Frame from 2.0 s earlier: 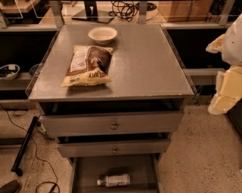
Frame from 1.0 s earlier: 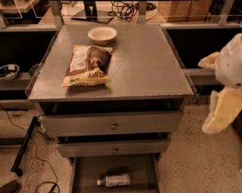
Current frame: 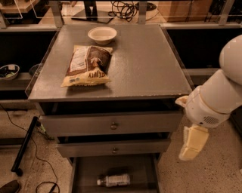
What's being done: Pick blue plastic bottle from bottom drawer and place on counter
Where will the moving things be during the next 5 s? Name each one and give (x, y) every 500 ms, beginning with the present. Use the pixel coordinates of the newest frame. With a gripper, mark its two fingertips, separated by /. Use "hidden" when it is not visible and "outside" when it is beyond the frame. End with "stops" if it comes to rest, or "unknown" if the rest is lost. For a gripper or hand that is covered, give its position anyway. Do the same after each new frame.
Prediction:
robot gripper: (176, 102)/(182, 158) (171, 106)/(176, 159) (167, 109)/(170, 160) (162, 115)/(165, 164) (158, 124)/(161, 173) (154, 133)/(158, 181) (153, 136)/(157, 184) (150, 138)/(152, 185) (147, 139)/(147, 183) (144, 139)/(145, 183) (141, 140)/(141, 183)

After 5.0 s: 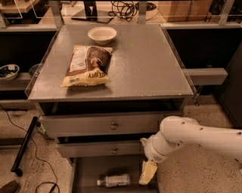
robot gripper: (141, 140)/(141, 183) (139, 145)/(140, 187) (137, 150)/(138, 191) (136, 155)/(137, 191) (135, 156)/(136, 191) (135, 156)/(135, 191) (135, 156)/(133, 191) (130, 158)/(129, 191) (127, 157)/(125, 191) (125, 158)/(122, 191) (124, 160)/(119, 191)

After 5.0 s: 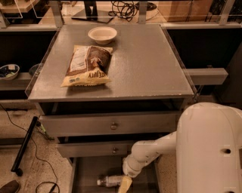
robot gripper: (124, 160)/(119, 191) (125, 161)/(120, 191) (128, 162)/(123, 191) (128, 163)/(123, 191) (124, 164)/(119, 191) (121, 165)/(117, 191) (119, 165)/(115, 191) (119, 166)/(115, 191) (118, 167)/(114, 191) stops

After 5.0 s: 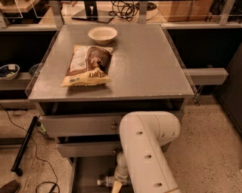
clear plastic bottle with blue label: (114, 181) (114, 181) (114, 181) (114, 182) (113, 183) (113, 184) (112, 185) (114, 184) (116, 182) (120, 180) (123, 178)
robot gripper: (118, 168)/(113, 191) (119, 171)/(115, 191) (119, 174)/(116, 191) (120, 177)/(117, 191) (120, 179)/(117, 191) (120, 181)/(118, 191) (120, 181)/(118, 191) (123, 180)/(119, 191) (125, 179)/(121, 191) (128, 177)/(124, 189) (132, 175)/(128, 188)

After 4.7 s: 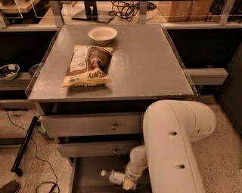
clear plastic bottle with blue label: (121, 179) (125, 177) (129, 176) (133, 174) (138, 171) (143, 168) (144, 166) (145, 165) (150, 161) (152, 158) (155, 156)
robot gripper: (129, 176)/(125, 188) (134, 174)/(130, 187) (139, 173)/(135, 186) (144, 171)/(139, 185) (149, 168)/(144, 182) (154, 166)/(149, 181) (156, 164)/(151, 179) (157, 162)/(153, 178) (162, 158)/(158, 174) (165, 156)/(161, 172) (168, 153)/(163, 170)

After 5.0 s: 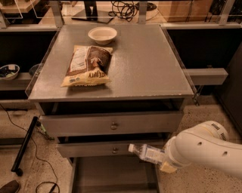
clear plastic bottle with blue label: (155, 156) (159, 148) (160, 142) (160, 136) (164, 124) (167, 111) (168, 100) (169, 90) (171, 80) (166, 74) (159, 71)
robot gripper: (168, 153)/(163, 170) (172, 145)/(168, 163) (173, 139)/(170, 158) (174, 132)/(170, 152) (177, 118)/(173, 139) (181, 104)/(177, 126) (182, 92)/(178, 115) (182, 81)/(179, 104) (183, 70)/(180, 93) (178, 65)/(175, 87) (171, 62)/(169, 83)

